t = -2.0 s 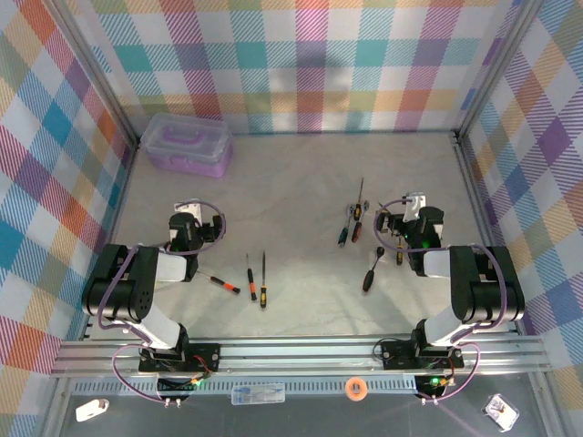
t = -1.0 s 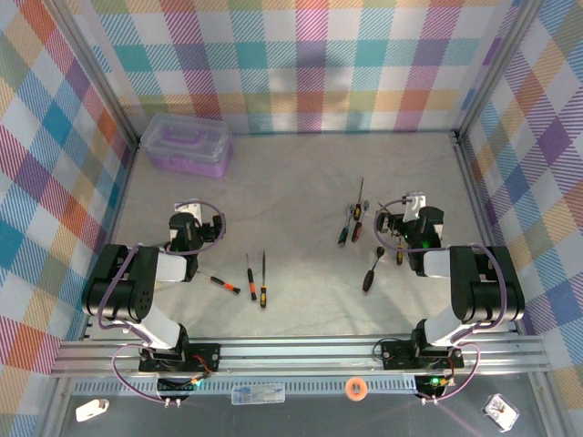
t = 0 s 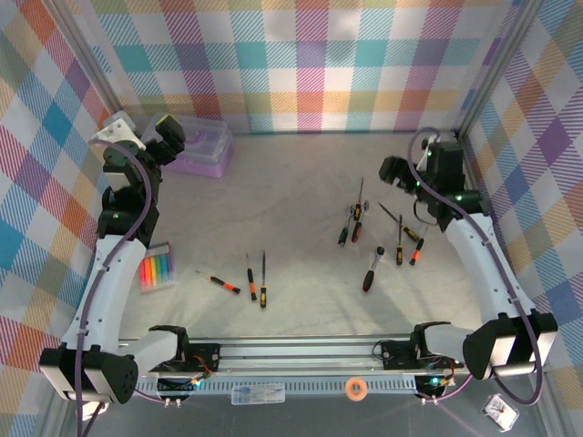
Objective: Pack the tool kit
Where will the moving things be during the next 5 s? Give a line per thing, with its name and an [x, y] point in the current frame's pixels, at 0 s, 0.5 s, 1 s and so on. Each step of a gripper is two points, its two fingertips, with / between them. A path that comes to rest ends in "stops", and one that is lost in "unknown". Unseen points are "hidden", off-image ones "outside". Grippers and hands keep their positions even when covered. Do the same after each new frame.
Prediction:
purple toolbox with clear lid: [187, 146] [187, 146] [187, 146] [187, 146] [207, 154] [240, 169] [262, 178] [268, 181] [272, 191] [277, 202] [281, 204]
robot's left gripper: [134, 139]/[166, 120] [160, 142]/[190, 129] [176, 144]/[202, 136] [189, 137]/[212, 132] [214, 140]/[234, 138] [246, 152]/[263, 147] [281, 163]/[303, 157] [223, 146]/[250, 141] [230, 163]/[252, 157] [239, 191]/[261, 184] [242, 203]/[264, 197]
robot's right gripper: [387, 166]/[416, 177] [378, 197]/[405, 210] [373, 199]/[399, 211] [369, 202]/[395, 213] [369, 201]/[395, 212] [374, 197]/[401, 207] [373, 199]/[399, 211] [354, 212]/[380, 221] [328, 218]/[353, 223] [306, 222]/[323, 224] [313, 210]/[331, 210]

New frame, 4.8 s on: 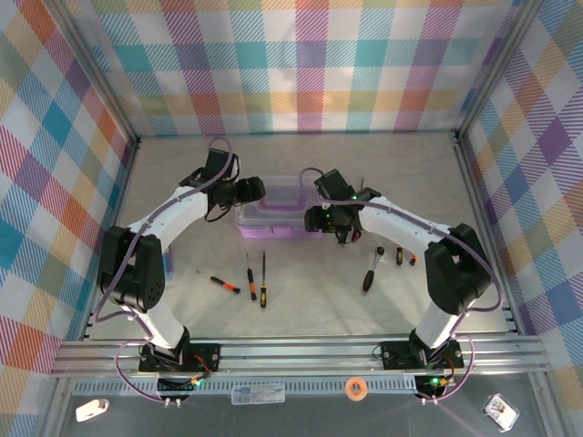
purple toolbox with clear lid: [280, 208] [282, 200] [284, 192] [282, 190] [277, 197] [276, 199] [276, 199] [275, 199] [273, 199] stops
robot's left gripper: [239, 199]/[261, 192] [255, 212]/[277, 208] [231, 162]/[263, 159] [243, 183]/[268, 181] [250, 206]/[274, 204] [244, 172]/[271, 170] [249, 187]/[280, 189] [253, 195]/[276, 197] [250, 195]/[270, 195] stops
robot's right gripper: [311, 224]/[329, 224] [316, 190]/[335, 189] [317, 200]/[345, 203] [319, 197]/[335, 199] [307, 189]/[324, 191] [317, 196]/[336, 199] [319, 222]/[338, 224] [312, 214]/[329, 219] [308, 189]/[317, 200] [305, 191]/[313, 204] [300, 189]/[307, 203]

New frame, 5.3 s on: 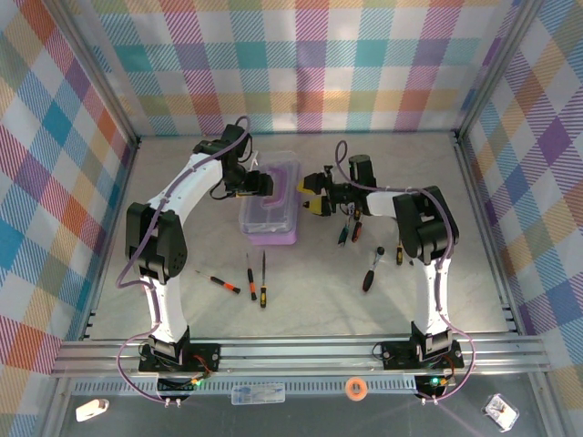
purple toolbox with clear lid: [271, 198] [270, 198] [267, 196] [268, 196] [270, 196] [270, 197] [272, 194] [278, 193] [284, 191] [289, 190] [291, 189]
robot's left gripper: [249, 196]/[269, 195] [248, 195]/[268, 195] [246, 194]/[266, 194] [245, 194]/[266, 194] [247, 194]/[268, 194] [245, 192]/[267, 193] [250, 192]/[271, 190] [261, 191]/[280, 185] stops
robot's right gripper: [298, 189]/[303, 205] [293, 186]/[297, 202] [293, 184]/[295, 198] [297, 182]/[297, 196] [305, 182]/[305, 196] [312, 163]/[310, 173] [314, 179]/[319, 190] [313, 182]/[320, 194] [296, 172]/[305, 183] [303, 170]/[313, 181] [292, 171]/[302, 181]

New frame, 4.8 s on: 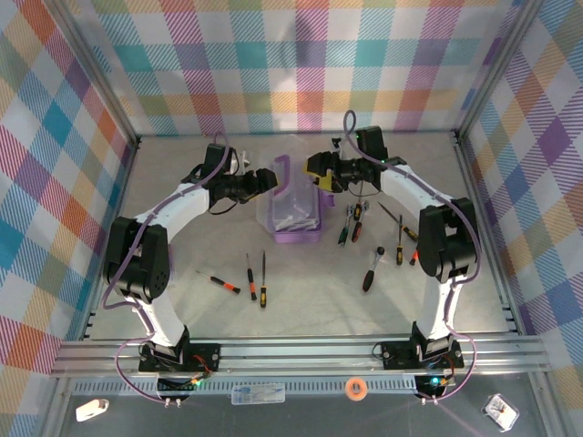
purple toolbox with clear lid: [291, 189] [292, 188] [291, 188] [286, 188] [279, 190] [272, 191] [271, 192] stops
robot's left gripper: [262, 191]/[276, 183] [253, 183]/[273, 172] [235, 179]/[250, 164] [230, 176]/[243, 159] [231, 177]/[243, 160] [222, 186]/[239, 169] [221, 197]/[241, 181] [218, 196]/[238, 179] [201, 193]/[222, 174] [195, 202]/[214, 180] [213, 243]/[232, 225]
robot's right gripper: [302, 171]/[312, 182] [289, 166]/[299, 177] [268, 164]/[279, 173] [248, 167]/[261, 175] [243, 159]/[255, 168] [281, 159]/[297, 165] [317, 187]/[333, 191] [318, 205]/[328, 208] [316, 210]/[323, 213] [316, 194]/[332, 199] [352, 204]/[362, 206]

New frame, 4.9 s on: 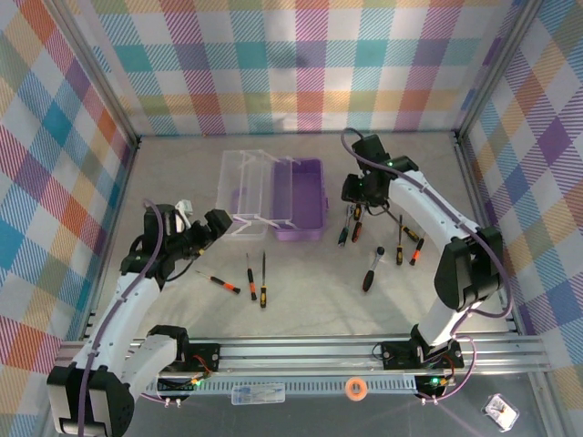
green-handled ratchet: [346, 226] [346, 226] [346, 226] [346, 226] [345, 222] [331, 199] [312, 192] [302, 196] [299, 194] [292, 203] [291, 206]
robot's left gripper: [211, 238]/[230, 220] [224, 250]/[243, 234] [230, 251]/[250, 237] [227, 251]/[250, 236] [221, 249]/[246, 233] [212, 247]/[238, 230] stops
robot's right gripper: [347, 196]/[361, 199] [343, 224]/[350, 226] [342, 228]/[350, 230] [343, 229]/[347, 230] [341, 225]/[344, 226] [333, 203]/[336, 204] [304, 194]/[307, 195] [296, 199]/[299, 200] [293, 199]/[297, 201] [291, 199]/[297, 201] [298, 180]/[305, 182]

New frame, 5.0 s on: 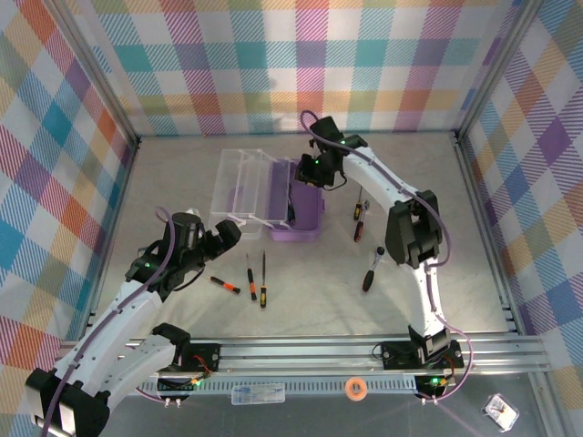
red-handled ratchet: [360, 222] [360, 222] [360, 222] [360, 222] [362, 223] [369, 224] [370, 218] [344, 198] [328, 198] [312, 199] [301, 200]
robot's left gripper: [210, 248]/[235, 231] [213, 249]/[238, 232] [249, 246]/[274, 234] [266, 250]/[291, 241] [262, 244]/[289, 237] [258, 244]/[285, 238] [250, 240]/[279, 234] [223, 241]/[254, 231] [199, 245]/[230, 230] stops
robot's right gripper: [298, 180]/[305, 183] [326, 185]/[334, 187] [363, 220]/[372, 222] [356, 230]/[365, 232] [359, 229]/[364, 231] [365, 230]/[369, 231] [366, 224]/[370, 225] [341, 207]/[345, 208] [306, 202]/[309, 202] [298, 202]/[301, 203] [296, 207]/[300, 208]

